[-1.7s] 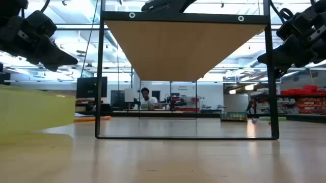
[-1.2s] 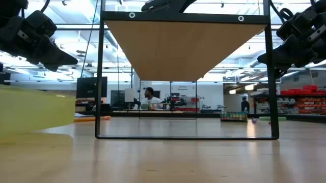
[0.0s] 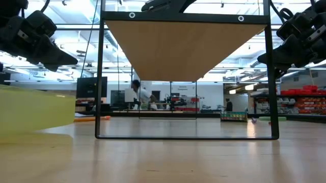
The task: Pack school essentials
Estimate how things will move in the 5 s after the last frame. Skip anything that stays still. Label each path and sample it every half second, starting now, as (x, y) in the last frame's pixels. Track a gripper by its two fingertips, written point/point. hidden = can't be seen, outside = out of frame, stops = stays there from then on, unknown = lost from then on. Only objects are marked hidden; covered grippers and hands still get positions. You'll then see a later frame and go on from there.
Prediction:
robot's right gripper: (258, 62)/(258, 62) (258, 62)/(258, 62) (258, 62)/(258, 62) (253, 55)/(252, 56) (249, 57)/(249, 57) (266, 85)/(267, 85) (269, 100)/(278, 104) (265, 106)/(276, 109) (253, 106)/(262, 108) (250, 114)/(259, 115) (251, 119)/(260, 119)

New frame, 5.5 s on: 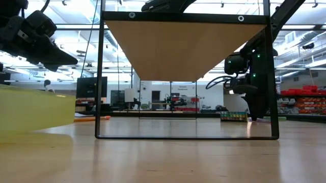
pinkish-purple pen: (259, 120) (260, 120) (259, 117) (258, 113) (256, 109) (251, 97) (244, 81) (236, 58) hidden (193, 8) hidden
colorful crayon box: (234, 116) (232, 116) (231, 116) (229, 116) stops
orange pencil with pink eraser: (272, 121) (285, 121) (289, 122) (293, 122) (297, 122) stops
robot's left gripper: (76, 62)/(76, 61) (76, 62)/(76, 61) (76, 62)/(75, 61) (76, 62)/(75, 61) (76, 62)/(75, 61) (76, 62)/(75, 61) (76, 62)/(76, 61) (81, 39)/(81, 37) (89, 20)/(89, 16) (106, 16)/(104, 6) (126, 5)/outside
robot's right gripper: (254, 120)/(259, 120) (258, 124)/(261, 124) (257, 123)/(259, 123) (253, 118)/(254, 118) (252, 109)/(253, 109) (246, 98)/(248, 98) (243, 82)/(244, 83) (225, 50)/(226, 53) (207, 27)/(208, 30) (190, 12)/(190, 15) (172, 6)/(173, 9)

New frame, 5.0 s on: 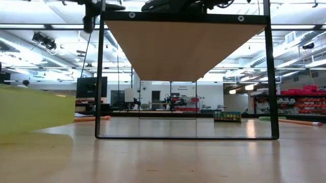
pinkish-purple pen: hidden hidden hidden hidden hidden hidden hidden hidden hidden (41, 30) (10, 68)
robot's left gripper: (125, 6)/outside outside outside outside outside outside outside (141, 4)/(142, 1) (92, 7)/(95, 3) outside outside
robot's right gripper: (173, 7)/(174, 10) outside outside outside outside outside outside outside/(204, 5) (206, 1)/(210, 12) stops

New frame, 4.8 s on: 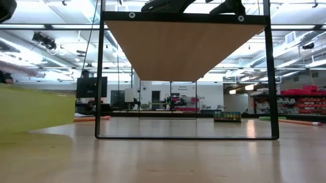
robot's left gripper: outside outside outside outside/(16, 43) (57, 66)/(65, 61) (83, 75)/(87, 73) (82, 105)/(87, 104) (81, 110)/(90, 108) (82, 113)/(90, 112) (79, 119)/(86, 120) (78, 125)/(82, 125)
robot's right gripper: (207, 3)/(210, 14) (208, 5)/(212, 16) (208, 4)/(211, 15) (209, 7)/(211, 18) (209, 7)/(211, 18) (210, 10)/(213, 21) stops

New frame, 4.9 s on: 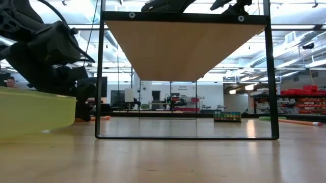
orange pencil with eraser cap: (77, 120) (81, 118) (79, 111) (72, 100) (52, 80) (25, 68) (5, 69) hidden hidden hidden hidden
robot's left gripper: (78, 125)/(83, 125) (80, 125)/(80, 125) (81, 114)/(82, 114) (77, 97)/(77, 97) (57, 81)/(58, 81) outside outside outside outside outside/(14, 86) (4, 126)/(18, 121)

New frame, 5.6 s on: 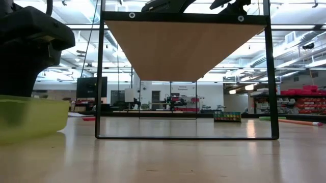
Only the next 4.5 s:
robot's left gripper: outside/(5, 126) outside outside (21, 74)/(30, 72) (47, 97)/(53, 96) (65, 111)/(78, 109) (82, 109)/(95, 106) (84, 109)/(95, 104) (86, 105)/(95, 101) (86, 105)/(95, 101)
robot's right gripper: (211, 9)/(214, 20) (211, 9)/(214, 20) (211, 9)/(214, 20) (211, 9)/(214, 20) (211, 10)/(214, 21) (211, 10)/(214, 20) (219, 27)/(224, 35) (236, 71)/(242, 77) (226, 99)/(233, 102) (210, 106)/(217, 109)

